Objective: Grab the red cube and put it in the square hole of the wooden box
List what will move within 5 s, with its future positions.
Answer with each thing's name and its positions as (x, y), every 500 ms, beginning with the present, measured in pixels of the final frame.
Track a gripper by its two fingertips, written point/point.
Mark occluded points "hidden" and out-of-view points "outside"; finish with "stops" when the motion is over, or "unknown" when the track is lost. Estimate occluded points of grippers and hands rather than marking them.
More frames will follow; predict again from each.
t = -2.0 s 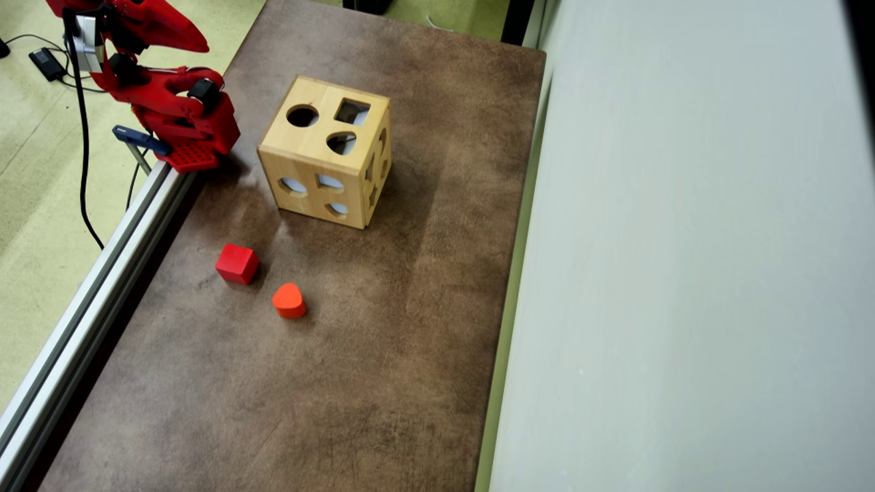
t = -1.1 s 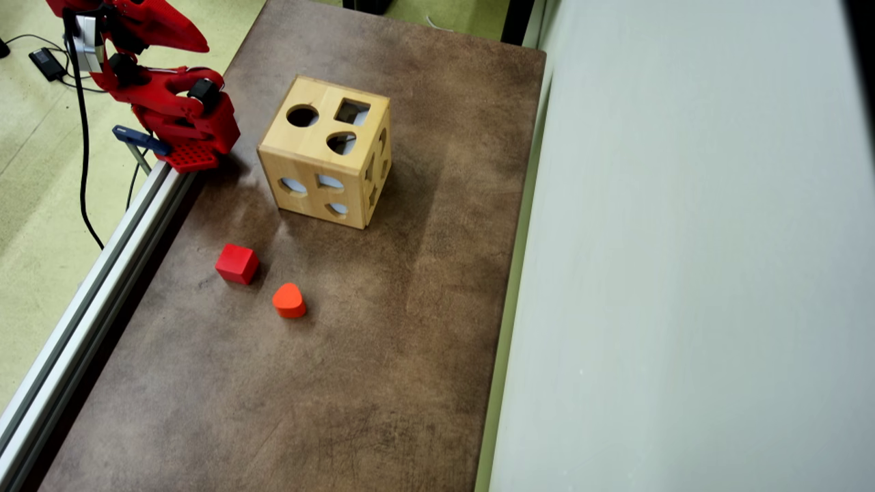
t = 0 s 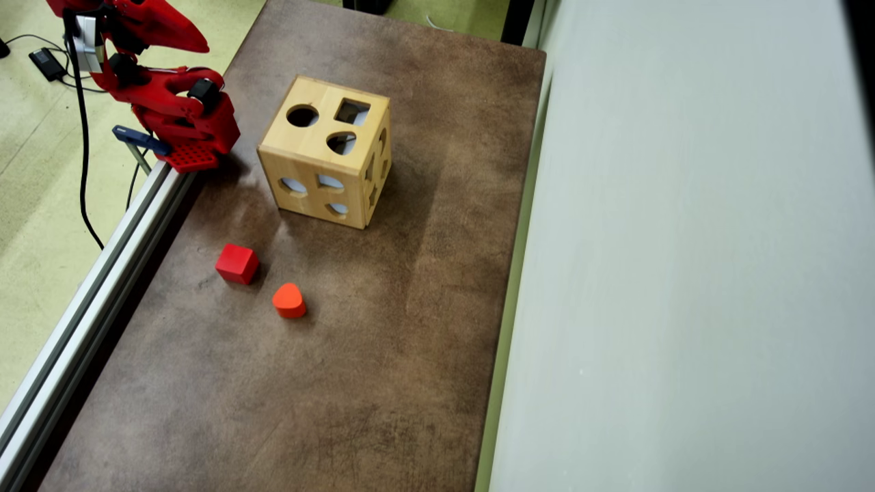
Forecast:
gripper: (221, 49)/(220, 49) (256, 62)/(256, 63) (258, 154)/(258, 155) (217, 186)/(217, 187) (228, 227)/(227, 228) (230, 228)/(228, 230) (226, 213)/(205, 243) (225, 230)/(202, 260) (227, 234)/(204, 264) (219, 244)/(193, 273) (222, 242)/(198, 271)

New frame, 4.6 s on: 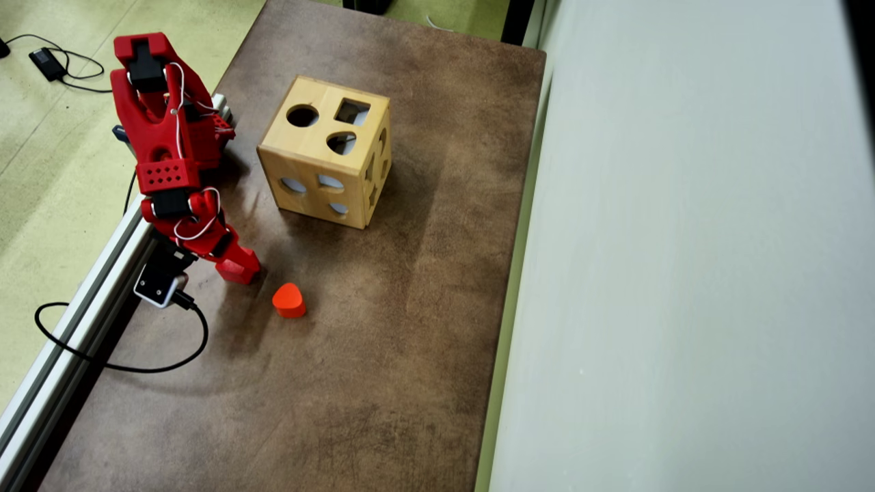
red cube: (238, 264) (238, 264) (238, 264) (235, 239) (230, 208) (235, 176) (275, 140) (313, 112) (342, 110) (354, 100) (352, 103)
gripper: (219, 243)/(194, 272) (222, 243)/(197, 272) (224, 251)/(200, 278) (224, 250)/(212, 265) (217, 210)/(204, 226) (223, 172)/(209, 187) (265, 148)/(250, 162) (305, 114)/(293, 129) (344, 104)/(334, 119) stops

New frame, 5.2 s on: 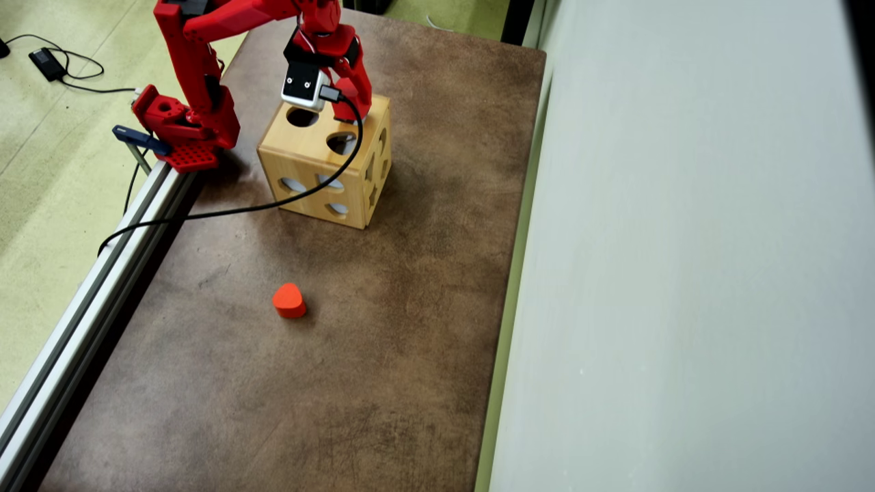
gripper: (344, 99)/(334, 114) (344, 96)/(335, 111) (341, 99)/(333, 113) (341, 99)/(328, 122) (337, 75)/(325, 102) (255, 10)/(246, 45) (224, 28)/(217, 59) (223, 43)/(207, 68) (223, 45)/(217, 54) (217, 51)/(216, 52) (217, 52)/(217, 52)

